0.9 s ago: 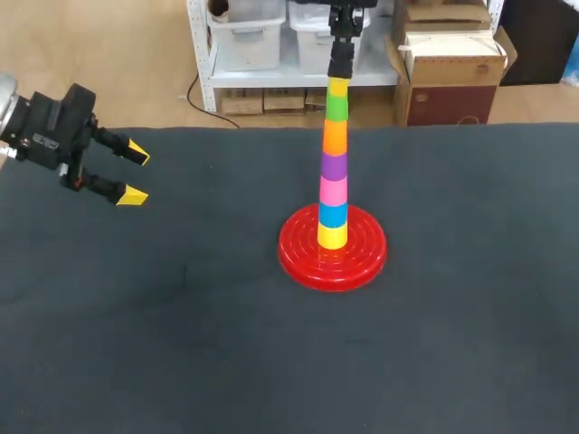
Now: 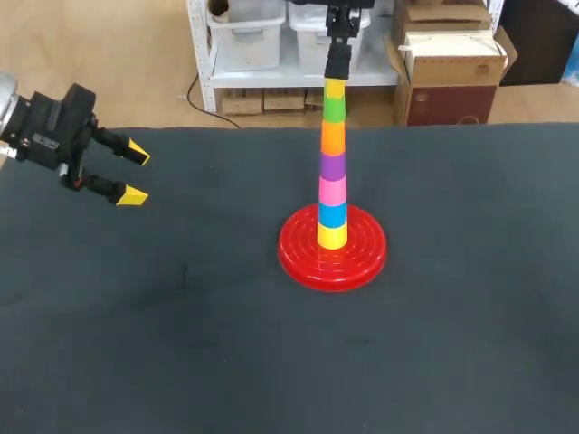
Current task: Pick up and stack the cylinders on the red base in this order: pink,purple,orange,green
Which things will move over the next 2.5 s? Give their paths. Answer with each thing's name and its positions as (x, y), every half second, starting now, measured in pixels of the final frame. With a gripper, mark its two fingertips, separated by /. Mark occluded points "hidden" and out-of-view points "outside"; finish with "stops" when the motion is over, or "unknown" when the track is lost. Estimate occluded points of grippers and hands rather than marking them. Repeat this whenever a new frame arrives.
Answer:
robot's right gripper: (334, 95)/(335, 86) (336, 95)/(338, 85) (340, 96)/(342, 86) (338, 93)/(340, 84) (343, 100)/(344, 91) (350, 87)/(352, 77)

